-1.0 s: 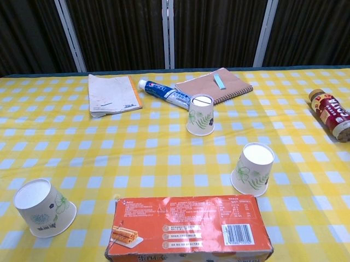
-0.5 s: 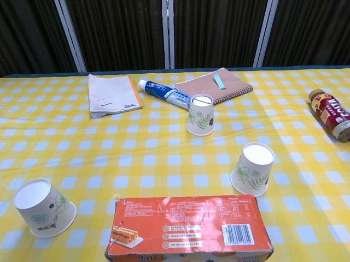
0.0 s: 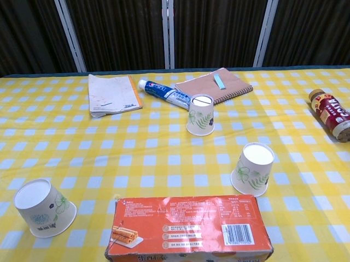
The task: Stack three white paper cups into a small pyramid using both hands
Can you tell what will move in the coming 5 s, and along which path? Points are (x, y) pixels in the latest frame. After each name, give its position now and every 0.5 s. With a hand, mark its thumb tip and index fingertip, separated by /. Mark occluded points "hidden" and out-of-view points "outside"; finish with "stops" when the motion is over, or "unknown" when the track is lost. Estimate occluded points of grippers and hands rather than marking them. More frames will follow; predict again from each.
white paper cup with blue flower print: (45, 208) (45, 208) (46, 207) (51, 189) (106, 121) (140, 104) (160, 108) (171, 111) stops
left robot hand: outside (4, 219)/(59, 151) (18, 214)/(60, 170) (33, 191)/(64, 165) (92, 122)/(114, 100) (132, 103)/(148, 84) (154, 107)/(168, 88) (157, 113)/(176, 77) (107, 115)/(131, 63) outside outside

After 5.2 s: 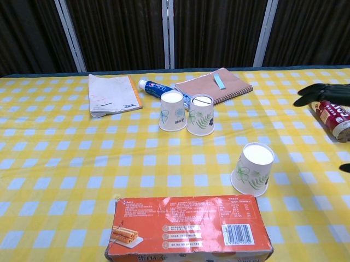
white paper cup with green leaf print: (253, 170) (253, 170) (252, 170) (251, 171) (241, 141) (214, 100) (187, 80) (184, 76) (184, 81) stops
right robot hand: (340, 168)/(294, 105) (291, 170)/(255, 122) (278, 174)/(248, 137) (268, 174)/(244, 147) (253, 142)/(234, 119) (225, 99)/(207, 74) (194, 77)/(181, 53) (189, 73)/(179, 53) (189, 79)/(178, 57) (211, 75)/(193, 43) (237, 68)/(215, 26)

